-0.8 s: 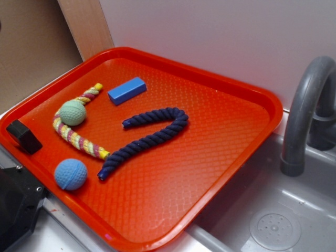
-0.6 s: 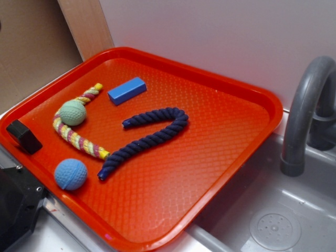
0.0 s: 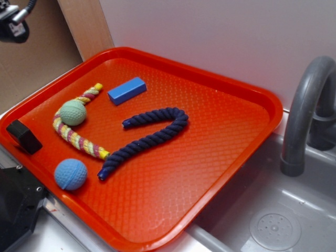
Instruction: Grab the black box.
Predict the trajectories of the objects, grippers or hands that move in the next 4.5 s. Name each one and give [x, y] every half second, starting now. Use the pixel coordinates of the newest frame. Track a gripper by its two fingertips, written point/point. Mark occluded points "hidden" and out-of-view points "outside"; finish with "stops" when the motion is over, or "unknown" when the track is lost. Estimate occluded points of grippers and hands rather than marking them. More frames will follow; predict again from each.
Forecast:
black box: [24, 137] [24, 137] [24, 137] [24, 137] [24, 137] [24, 137] [24, 138] [24, 137] [27, 116] [70, 52]
robot's right gripper: outside/[13, 37] outside/[19, 64] outside/[25, 80] outside/[25, 80] outside/[25, 80] outside/[28, 106] [0, 143]/[39, 126] [9, 149]/[35, 139] [11, 136]/[38, 128] [61, 57]/[90, 60]

